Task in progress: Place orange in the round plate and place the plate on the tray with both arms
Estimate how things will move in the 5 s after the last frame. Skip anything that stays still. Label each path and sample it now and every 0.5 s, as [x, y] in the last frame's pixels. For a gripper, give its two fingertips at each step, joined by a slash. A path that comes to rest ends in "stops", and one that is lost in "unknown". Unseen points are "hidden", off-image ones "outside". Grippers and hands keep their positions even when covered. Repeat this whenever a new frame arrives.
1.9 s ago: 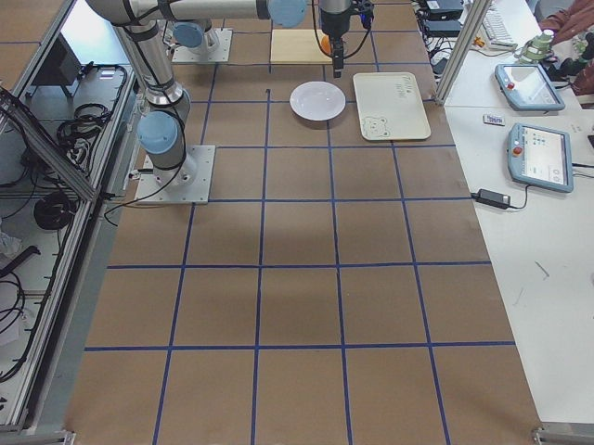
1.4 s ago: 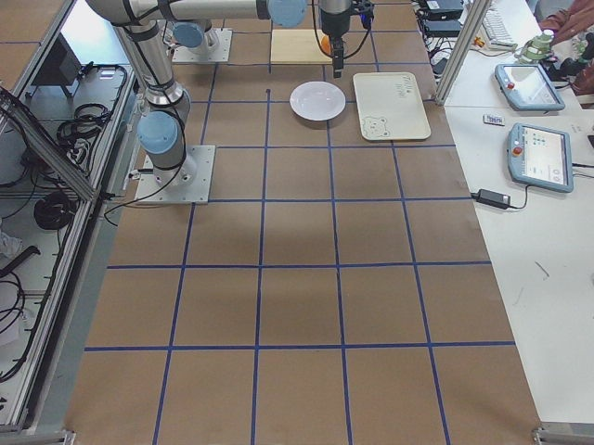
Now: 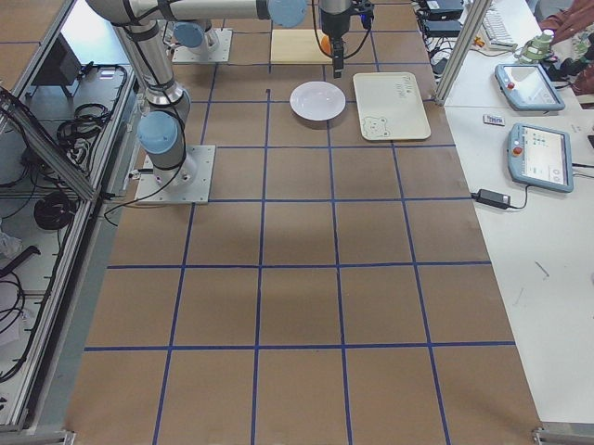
orange: [329, 44] [329, 44] [329, 44] [329, 44] [329, 44] hidden hidden hidden [318, 96] stops
robot's left gripper: outside [331, 1]/[334, 13] [333, 22]/[335, 34] [331, 35]/[331, 47] [331, 40]/[331, 50] [335, 40]/[336, 50] [328, 61]/[334, 72] [318, 86]/[326, 96] [323, 73]/[333, 84] [337, 30]/[345, 40] [328, 1]/[334, 12]
robot's right gripper: [335, 59]/[337, 77] [335, 59]/[337, 77] [335, 59]/[337, 77] [335, 59]/[337, 77] [335, 59]/[337, 77] [334, 59]/[338, 77] [340, 52]/[343, 70] [344, 57]/[347, 76] [336, 62]/[339, 81] [336, 71]/[338, 94] [330, 91]/[329, 115]

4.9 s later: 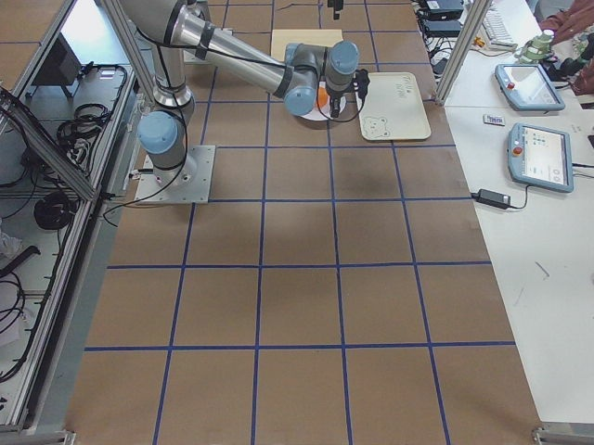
orange: [318, 96] hidden hidden hidden [321, 94] [331, 90] [341, 85] [348, 82] hidden hidden hidden
white round plate: [317, 100] [317, 100] [318, 100] [318, 100] [320, 99] [330, 95] [339, 90] [351, 88] [372, 94] [385, 98] [385, 99]
robot's left gripper: [331, 8]/[337, 19] outside/[326, 2] outside outside outside stops
robot's right gripper: [333, 89]/[333, 112] [326, 97]/[324, 120] [319, 98]/[317, 121] [317, 104]/[314, 125] [315, 108]/[313, 121] [315, 113]/[314, 116] [320, 109]/[319, 111] [346, 100]/[345, 103] [377, 104]/[376, 106] stops

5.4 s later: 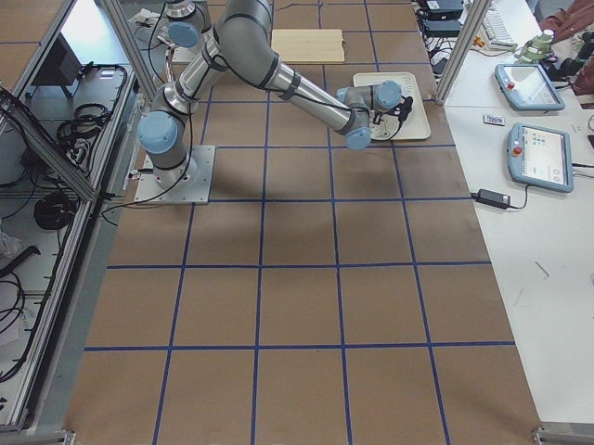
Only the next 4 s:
robot's right gripper: [383, 103]/[379, 114] [391, 108]/[387, 129] [392, 101]/[391, 121] [364, 85]/[365, 103] [342, 66]/[345, 85] [340, 58]/[342, 77] stops

